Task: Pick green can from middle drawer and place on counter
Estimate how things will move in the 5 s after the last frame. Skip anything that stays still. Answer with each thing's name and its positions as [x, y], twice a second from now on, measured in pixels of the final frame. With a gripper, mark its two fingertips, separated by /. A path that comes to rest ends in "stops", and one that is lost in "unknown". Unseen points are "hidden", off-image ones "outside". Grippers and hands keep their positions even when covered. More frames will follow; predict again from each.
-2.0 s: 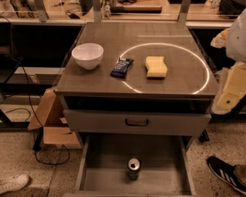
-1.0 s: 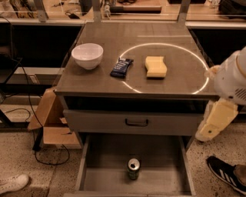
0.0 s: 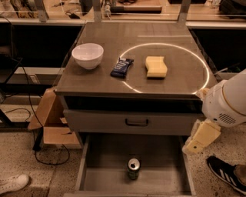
robot gripper: [186, 150]/[198, 93] [192, 154]/[196, 100] [193, 158]/[194, 106] [193, 162]/[193, 111] [191, 169]/[191, 118] [187, 176]/[190, 126] [183, 186]/[187, 136] [177, 190]/[181, 143] [173, 191]/[176, 144] [166, 187]/[172, 143] [166, 188]/[173, 144]

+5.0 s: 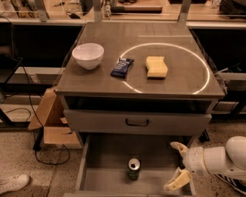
robot gripper: [166, 188]/[173, 144] [163, 184]/[171, 144] [161, 182]/[170, 144] [158, 183]/[166, 146] [152, 184]/[160, 147] [148, 185]/[155, 149] [147, 185]/[153, 152] [145, 186]/[152, 152] [141, 183]/[150, 150] [137, 182]/[146, 151] [133, 184]/[143, 154]

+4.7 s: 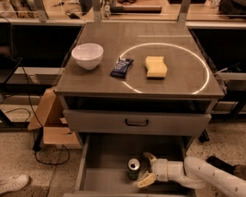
green soda can: [134, 169] [134, 169] [134, 169] [134, 169] [134, 167] [133, 166] [133, 166] [132, 164] [131, 160] [135, 157] [139, 156]
robot gripper: [136, 185]/[145, 154] [132, 184]/[142, 154] [128, 182]/[139, 154] [125, 179]/[136, 154] [125, 174]/[134, 156] [125, 170]/[133, 158] [125, 170]/[132, 159] [124, 169]/[131, 157] [124, 164]/[131, 153] [127, 161]/[135, 150] [130, 159]/[139, 148]

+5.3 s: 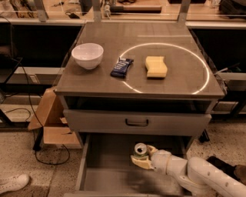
green soda can: [141, 154] [148, 154] [153, 150] [155, 145] [158, 139] [168, 144] [178, 148] [176, 140] [176, 125] [180, 125] [183, 126]
robot gripper: [132, 158]/[141, 146] [140, 157]/[149, 145] [144, 153]/[153, 141] [147, 147]/[156, 136] [150, 142]/[159, 131] [159, 145]/[169, 134] [168, 148]/[179, 138] [165, 141]/[177, 130] [164, 127]/[177, 116] [167, 127]/[180, 116] [170, 127]/[184, 116]

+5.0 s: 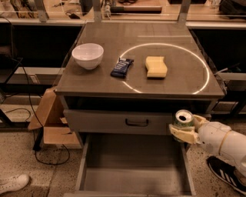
green soda can: [183, 126] [187, 112] [193, 114] [192, 105] [190, 97] [211, 95] [217, 94] [220, 77] [220, 71] [215, 60] [210, 58]
robot gripper: [170, 127]/[184, 116] [173, 113]/[187, 102] [180, 115]/[193, 104] [178, 106]/[191, 95] [177, 97]/[190, 87] [196, 96]/[209, 85] [202, 95]/[215, 85] [204, 77]/[218, 67] [204, 71]/[218, 61] [199, 59]/[213, 50] [195, 57]/[208, 48]

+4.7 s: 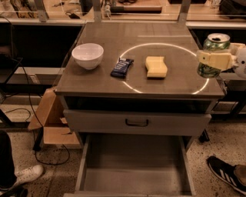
green soda can: [213, 56] [208, 58] [202, 61] [201, 63] [201, 64] [200, 68] [200, 70] [199, 72] [200, 71] [200, 70] [201, 69]
robot gripper: [198, 55]/[211, 46] [194, 58]/[207, 49] [189, 60]/[202, 52] [188, 61]/[201, 53] [188, 63]/[201, 55] [188, 67]/[200, 58] [187, 69]/[200, 61] [186, 70]/[199, 62] [186, 72]/[204, 61] [184, 75]/[211, 61] [183, 78]/[219, 60]

